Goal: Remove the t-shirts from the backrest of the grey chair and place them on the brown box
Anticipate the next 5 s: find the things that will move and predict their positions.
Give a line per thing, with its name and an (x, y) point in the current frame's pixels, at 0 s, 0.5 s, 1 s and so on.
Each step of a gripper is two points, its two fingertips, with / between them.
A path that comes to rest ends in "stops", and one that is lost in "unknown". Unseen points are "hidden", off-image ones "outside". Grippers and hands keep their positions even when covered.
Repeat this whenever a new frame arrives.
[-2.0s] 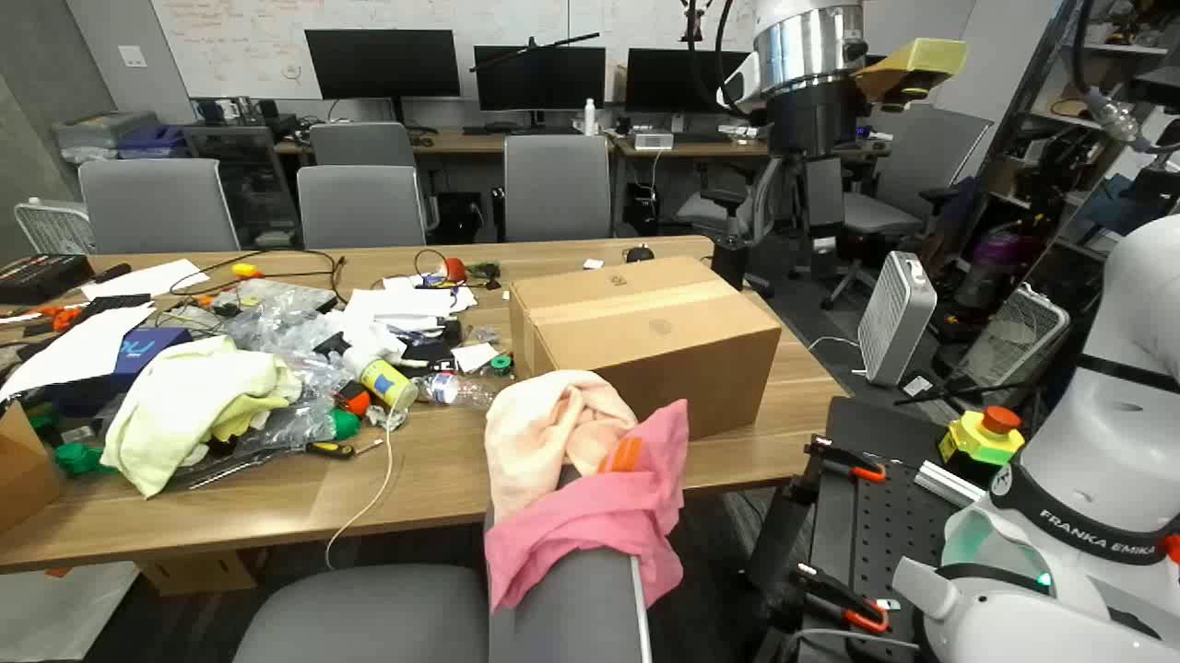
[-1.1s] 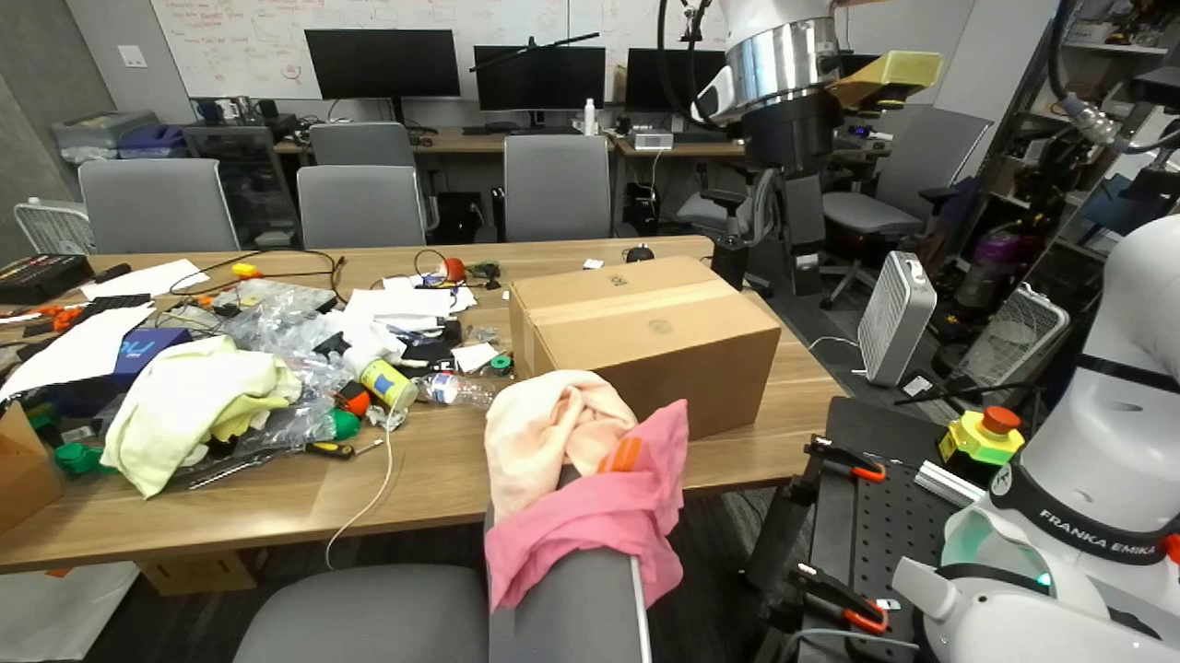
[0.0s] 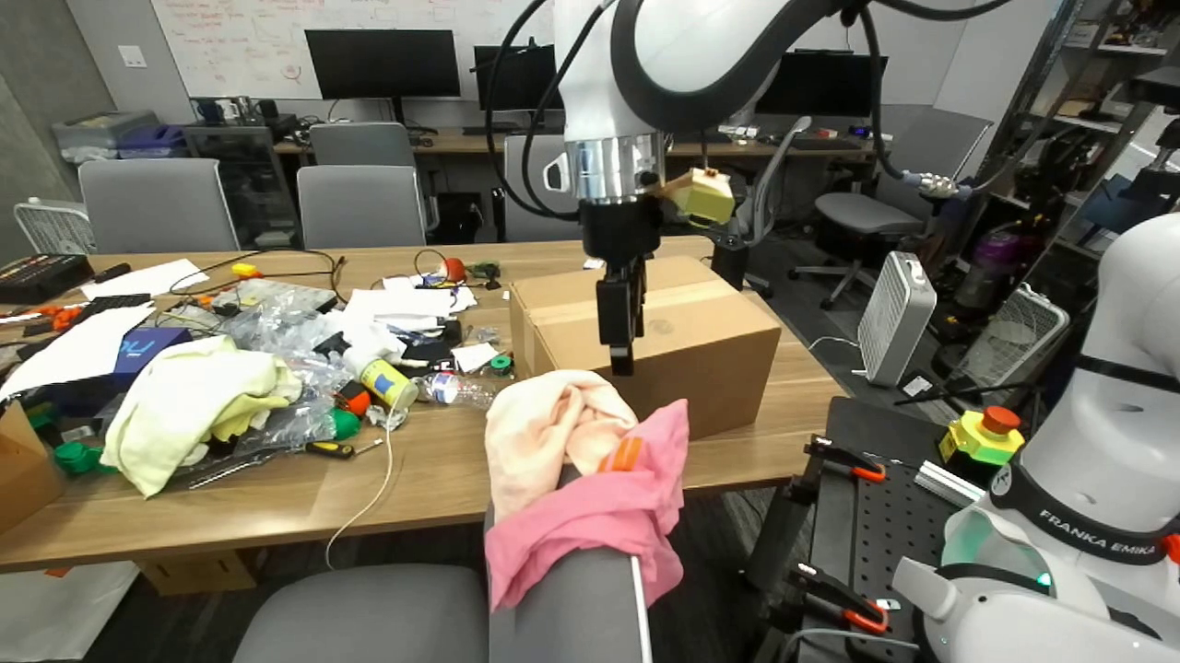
peach t-shirt: (555, 435) (555, 435) (555, 435) (555, 435) (553, 434) (550, 426) (544, 399) (548, 346) (558, 299) (578, 248) (623, 214)
gripper: (636, 336)/(626, 371) (603, 377)/(586, 420) (588, 395)/(568, 443) (586, 397)/(562, 444) (580, 408)/(567, 430) (573, 409)/(569, 416) (561, 363)/(556, 369) (562, 295)/(557, 299) (564, 249)/(557, 252) (592, 182)/(585, 182) (646, 152)/(639, 151)

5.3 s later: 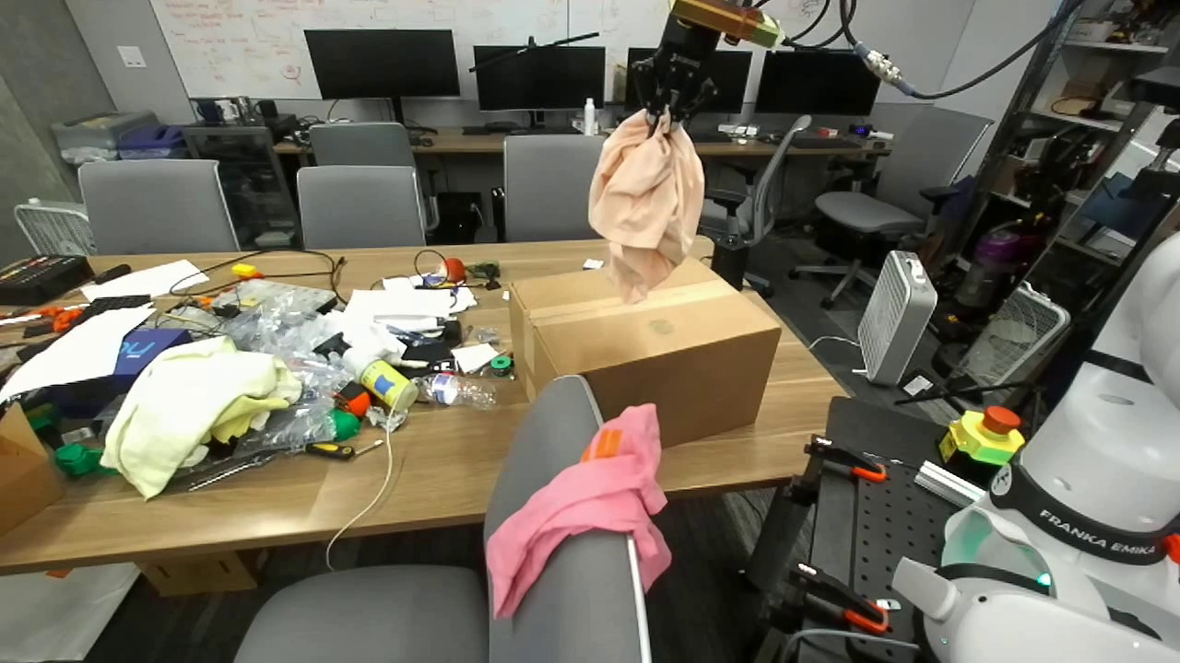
peach t-shirt: (647, 195) (636, 244) (625, 292) stops
gripper: (660, 144)/(653, 142) (656, 113)/(648, 109) (675, 143)/(639, 126) (671, 195)/(614, 184) (678, 261)/(618, 269) (712, 317)/(666, 348) (713, 355)/(691, 404) (665, 387)/(643, 439) (635, 420)/(610, 472) (624, 439)/(600, 494) (617, 447)/(595, 495)

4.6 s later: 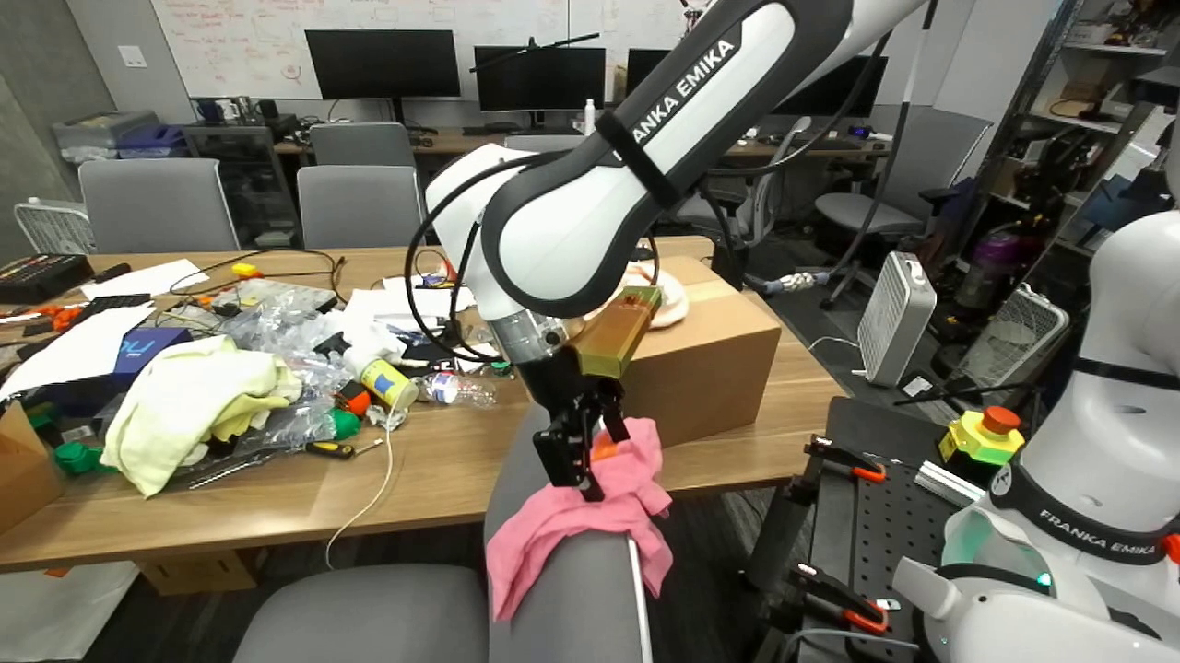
pink t-shirt: (586, 506) (588, 506) (587, 503) (582, 484) (568, 432) (553, 369) (555, 289) (581, 216) (629, 167) (652, 147) (638, 253)
gripper: (622, 441)/(597, 495) (614, 451)/(595, 493) (601, 470)/(596, 480) (597, 469)/(594, 475) (568, 417)/(564, 421) (545, 327)/(540, 330) (552, 244)/(546, 245) (588, 169)/(582, 169) (638, 126)/(632, 124) (662, 96)/(656, 93) (674, 93)/(649, 81)

